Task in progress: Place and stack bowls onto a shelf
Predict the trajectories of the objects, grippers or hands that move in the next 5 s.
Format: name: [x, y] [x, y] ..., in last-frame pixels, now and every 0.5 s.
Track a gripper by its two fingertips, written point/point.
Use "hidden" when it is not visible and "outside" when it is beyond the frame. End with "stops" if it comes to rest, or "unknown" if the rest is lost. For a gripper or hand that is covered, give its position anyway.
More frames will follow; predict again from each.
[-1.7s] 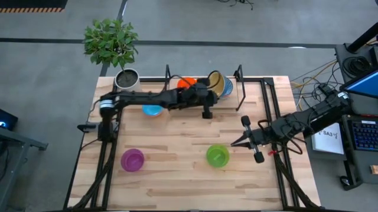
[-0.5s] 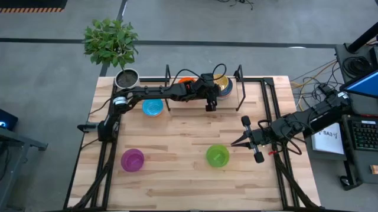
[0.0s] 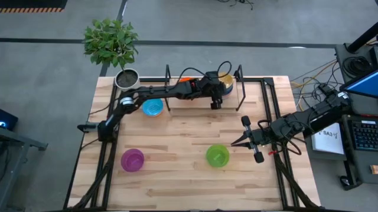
robot's left gripper: [225, 88]/[225, 90] [224, 85]/[224, 91] [214, 89]/[215, 95] [194, 111]/[194, 116] [168, 124]/[168, 130] [163, 125]/[163, 130] [160, 125]/[160, 131] [160, 124]/[160, 130] [161, 123]/[162, 128] [162, 122]/[163, 127] [155, 117]/[156, 121]
robot's right gripper: [231, 145]/[231, 145] [231, 146]/[231, 146] [231, 146]/[231, 146] [226, 135]/[226, 135] [217, 105]/[217, 105] [222, 89]/[222, 89] [221, 90]/[221, 90] [214, 101]/[214, 101] [212, 108]/[212, 108] [212, 109]/[212, 109] [212, 111]/[212, 111]

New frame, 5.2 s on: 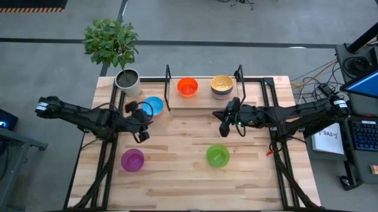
purple plastic bowl: [132, 160] [132, 160] [132, 160] [132, 160] [133, 161] [143, 162] [175, 143] [187, 101] [187, 79] [188, 82] [188, 83]
robot's left gripper: [151, 116]/[153, 121] [150, 144]/[150, 148] [142, 163]/[144, 166] [141, 166]/[144, 170] [142, 165]/[145, 168] [150, 172]/[150, 172] [175, 157]/[175, 157] [187, 113]/[187, 113] [189, 92]/[189, 92] stops
robot's right gripper: [212, 113]/[212, 113] [212, 117]/[212, 117] [213, 118]/[213, 118] [214, 119]/[214, 119] [213, 119]/[213, 119] [213, 119]/[213, 119] [214, 119]/[214, 119] [220, 131]/[220, 131] stops

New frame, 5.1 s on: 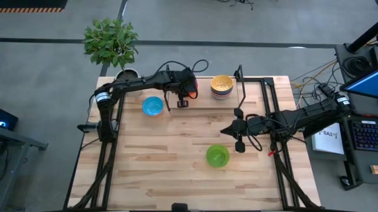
green plastic bowl: [217, 155] [217, 155] [217, 155] [217, 155] [217, 155] [217, 155] [217, 155] [217, 155] [206, 144] [192, 130] [186, 94]
robot's left gripper: [188, 92]/[188, 92] [189, 86]/[189, 89] [188, 84]/[189, 89] [191, 87]/[192, 91] [194, 106]/[195, 111] [185, 130]/[184, 135] [170, 129]/[170, 135] [165, 125]/[165, 130] [157, 120]/[158, 126] stops
robot's right gripper: [221, 132]/[221, 132] [221, 132]/[221, 132] [221, 132]/[221, 132] [221, 132]/[221, 132] [220, 132]/[220, 132] [216, 133]/[216, 133] [219, 137]/[219, 137] [214, 146]/[215, 141] [212, 144]/[212, 142] [199, 135]/[199, 135] [192, 84]/[192, 84]

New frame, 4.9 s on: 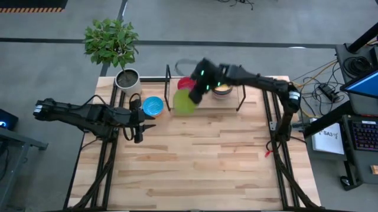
green plastic bowl: [185, 101] [189, 77] [187, 76] [187, 79] [187, 82] stops
robot's right gripper: [191, 94]/[191, 94] [200, 70]/[200, 70] [191, 71]/[191, 71] [193, 75]/[193, 75] [195, 75]/[195, 75] [193, 74]/[196, 72] [181, 99]/[182, 96] [188, 127]/[189, 125] [203, 137]/[203, 134] [212, 141]/[211, 138] [214, 142]/[213, 139]

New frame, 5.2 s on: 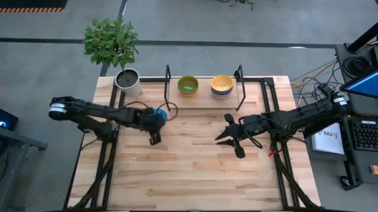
light blue bowl with orange outside: [157, 118] [191, 117] [211, 98] [216, 78] [220, 77] [221, 82] stops
robot's left gripper: [160, 128]/[160, 128] [192, 130]/[192, 130] [209, 110]/[209, 110] [217, 90]/[217, 90] [222, 88]/[222, 88] [221, 88]/[221, 90] [224, 85]/[224, 90] [219, 85]/[219, 89] [213, 81]/[213, 83] [213, 82]/[213, 85] [198, 110]/[198, 111]
robot's right gripper: [216, 143]/[215, 140] [226, 152]/[224, 149] [237, 154]/[235, 151] [244, 149]/[242, 146] [244, 149]/[242, 146] [244, 149]/[242, 146] [244, 149]/[242, 146] [244, 149]/[242, 146] [244, 149]/[243, 146] [244, 149]/[243, 146] [238, 141]/[237, 138]

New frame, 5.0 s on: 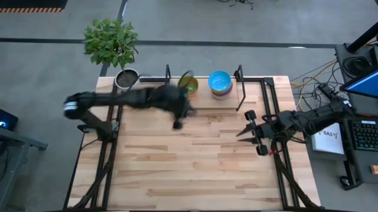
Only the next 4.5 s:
robot's left gripper: [198, 110]/[198, 111] [166, 123]/[166, 125] [147, 118]/[148, 120] [141, 117]/[142, 118] [144, 119]/[144, 120] [145, 119]/[145, 121] stops
robot's right gripper: [238, 141]/[237, 138] [231, 124]/[230, 121] [231, 116]/[231, 113] [238, 122]/[237, 119] [247, 126]/[246, 123] [243, 128]/[242, 125] stops

